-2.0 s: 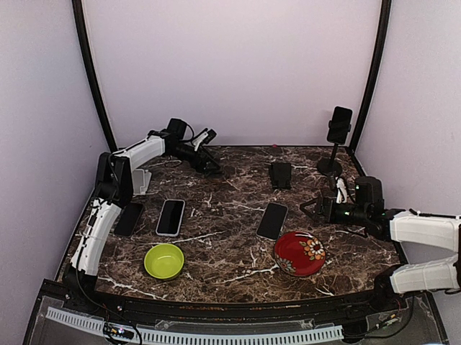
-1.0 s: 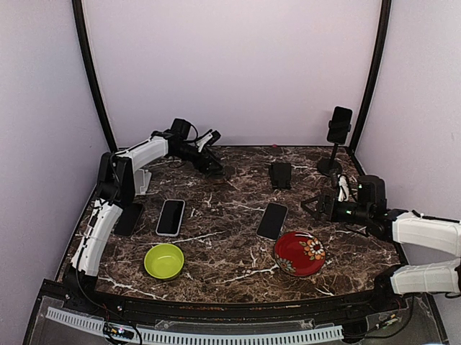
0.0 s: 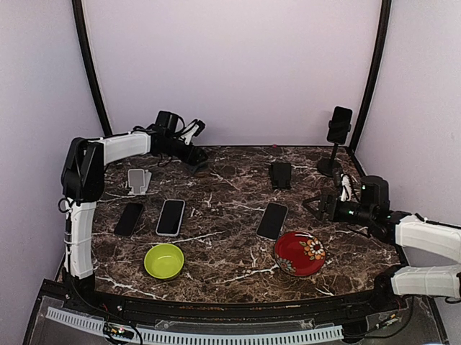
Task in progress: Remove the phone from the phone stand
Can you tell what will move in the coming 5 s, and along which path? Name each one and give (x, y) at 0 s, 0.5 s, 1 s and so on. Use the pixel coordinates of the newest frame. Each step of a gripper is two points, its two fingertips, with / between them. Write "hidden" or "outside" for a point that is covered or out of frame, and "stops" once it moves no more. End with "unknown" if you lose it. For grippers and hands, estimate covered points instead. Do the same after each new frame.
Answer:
small dark grey phone stand: (195, 165) (175, 170) (176, 176) (178, 179) stops
robot's left gripper: (195, 151)/(207, 158) (170, 157)/(186, 160) (167, 160)/(184, 161) (169, 165)/(186, 165) (168, 172)/(188, 171) (166, 167)/(191, 167) (157, 144)/(183, 144) (154, 142)/(181, 141) stops
robot's right gripper: (303, 203)/(320, 205) (305, 202)/(321, 204) (305, 202)/(321, 204) (305, 201)/(321, 205) (305, 198)/(322, 202) (307, 191)/(325, 194) (321, 156)/(343, 163) (336, 127)/(360, 137) (336, 109)/(360, 120) (332, 117)/(356, 126) (329, 118)/(352, 127)

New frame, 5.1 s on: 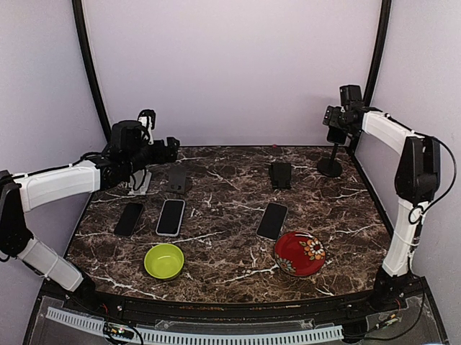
tall black round-base phone stand: (333, 152) (333, 152) (332, 152) (331, 151) (327, 145) (308, 139) (279, 150) (252, 174) (230, 195) (229, 202) (228, 205)
black smartphone: (339, 125) (338, 125) (337, 125) (337, 124) (335, 118) (316, 109) (286, 116) (255, 140) (230, 161) (227, 172) (226, 175)
robot's left gripper: (152, 144)/(178, 143) (152, 143)/(178, 142) (152, 144)/(178, 143) (152, 144)/(178, 143) (151, 143)/(177, 142) (147, 140)/(174, 138) (136, 134)/(163, 131) (126, 138)/(153, 135) (124, 141)/(151, 139) (125, 142)/(152, 140) (133, 146)/(160, 145)
robot's right gripper: (329, 118)/(352, 127) (329, 116)/(352, 125) (331, 116)/(350, 123) (331, 116)/(349, 122) (329, 107)/(348, 114) (306, 92)/(328, 97) (264, 102)/(288, 103) (227, 137)/(253, 132) (210, 156)/(236, 150) (208, 163)/(235, 158) (202, 159)/(234, 156)

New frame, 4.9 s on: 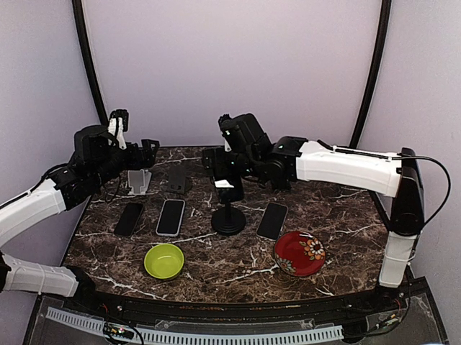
robot's left gripper: (131, 145)/(158, 144) (150, 152)/(175, 157) (175, 189)/(190, 215) (192, 179)/(201, 209) (191, 167)/(202, 196) (191, 165)/(201, 193) (198, 167)/(206, 193) (205, 169)/(210, 190) (216, 171)/(220, 191) (216, 174)/(218, 184) (214, 176)/(217, 185)
robot's right gripper: (203, 160)/(235, 156) (214, 148)/(243, 148) (253, 150)/(269, 153) (257, 180)/(265, 181) (249, 186)/(251, 190) (239, 189)/(238, 192) (233, 191)/(231, 192) stops

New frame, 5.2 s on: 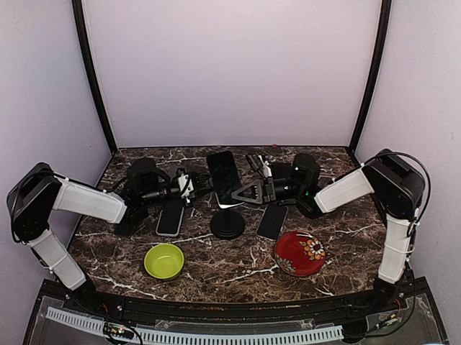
tall black round-base phone stand: (227, 209) (229, 209) (232, 207) (233, 203) (233, 202) (232, 201) (231, 201) (231, 201) (231, 201) (231, 200) (231, 194)
black smartphone: (225, 179) (226, 179) (224, 177) (221, 169) (224, 154) (238, 141) (254, 139) (275, 139) (296, 137) (304, 138) (306, 139)
robot's left gripper: (214, 176)/(216, 185) (215, 177)/(217, 186) (215, 174)/(217, 183) (214, 172)/(217, 181) (213, 171)/(216, 180) (217, 170)/(219, 179) (213, 163)/(219, 185) (211, 139)/(224, 170) (228, 154)/(238, 182) (229, 164)/(234, 183) (229, 163)/(231, 174)
robot's right gripper: (233, 195)/(233, 195) (235, 194)/(235, 195) (233, 191)/(232, 192) (226, 184)/(225, 184) (227, 176)/(226, 176) (246, 159)/(245, 159) (256, 161)/(256, 161) (280, 157)/(279, 157) (300, 155)/(300, 155) (305, 155)/(305, 156) (307, 156)/(306, 157)

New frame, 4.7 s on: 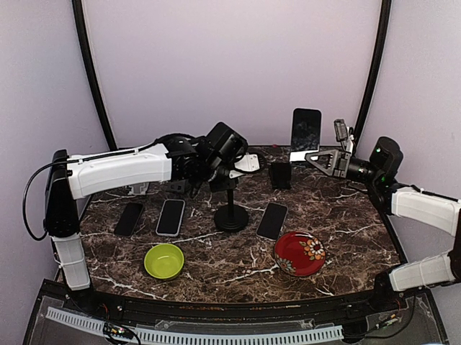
tall black round-base phone stand: (230, 200) (231, 189) (226, 171) (229, 169) stops
black smartphone: (305, 138) (306, 139) (305, 142) (305, 145) (305, 146) (303, 150) (288, 163) (267, 182) (246, 204) (234, 215) (232, 220)
robot's left gripper: (228, 164)/(231, 177) (230, 158)/(232, 169) (225, 141)/(226, 152) (230, 139)/(232, 149) (232, 131)/(235, 150) (232, 138)/(238, 167) (212, 128)/(229, 156) (178, 125)/(203, 149) (167, 133)/(194, 155) stops
robot's right gripper: (306, 156)/(306, 156) (307, 158)/(306, 158) (307, 160)/(306, 160) (306, 163)/(306, 164) (306, 164)/(306, 164) (305, 166)/(304, 166) (288, 182)/(288, 183) (265, 203)/(265, 203) (243, 215)/(244, 216) (234, 228)/(236, 229) (230, 227)/(234, 229)

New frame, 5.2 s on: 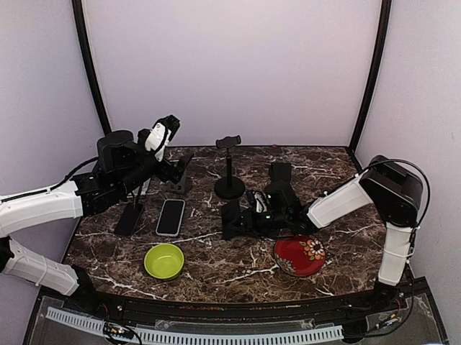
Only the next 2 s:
robot's left gripper: (165, 134)/(192, 154) (164, 133)/(192, 154) (163, 133)/(191, 153) (151, 130)/(180, 142) (138, 147)/(163, 148)
robot's right gripper: (229, 226)/(235, 229) (227, 226)/(239, 232) (227, 221)/(248, 228) (237, 191)/(259, 193) (303, 153)/(324, 160)

